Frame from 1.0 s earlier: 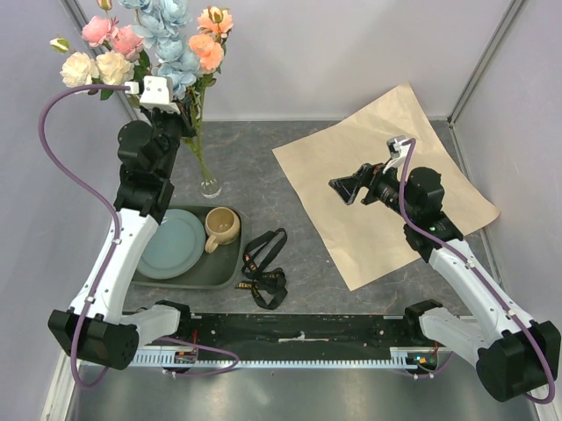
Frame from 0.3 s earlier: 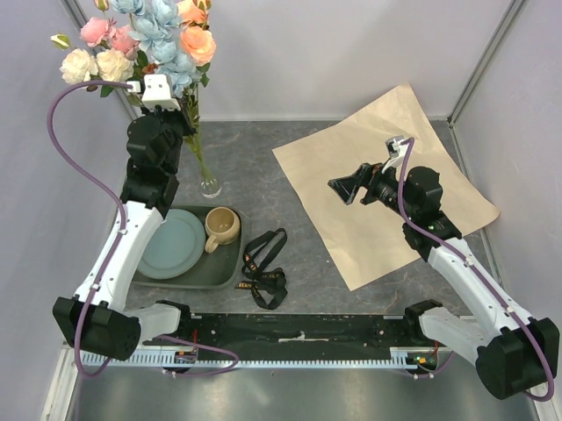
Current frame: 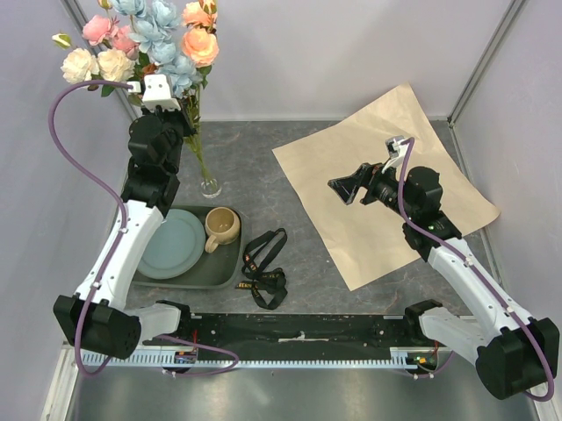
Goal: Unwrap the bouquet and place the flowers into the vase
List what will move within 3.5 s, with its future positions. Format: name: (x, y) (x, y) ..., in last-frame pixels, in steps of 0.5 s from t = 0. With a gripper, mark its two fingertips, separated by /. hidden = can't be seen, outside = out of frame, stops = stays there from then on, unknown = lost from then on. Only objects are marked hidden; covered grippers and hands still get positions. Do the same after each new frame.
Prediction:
blue flower stem: (172, 64) (173, 72) (175, 82) (177, 94) (179, 97) (181, 99) stops
peach rose stem: (198, 70) (200, 71) (203, 74) (205, 77) (209, 82) (214, 88) (218, 90) (220, 90)
pink rose stem: (133, 66) (132, 67) (131, 69) (133, 69) (148, 65) (165, 60) stops
cream rose stem: (116, 87) (116, 87) (113, 91) (116, 90) (124, 80) (132, 71) stops
rust brown flower stem: (167, 105) (167, 108) (168, 113) (169, 116) stops
robot's left gripper: (182, 100)/(182, 100) (184, 107)/(184, 107) (186, 115)/(186, 115) (189, 124)/(189, 124) (190, 128)/(190, 128) (191, 132)/(191, 132) (185, 137)/(198, 135) (180, 141)/(203, 137)

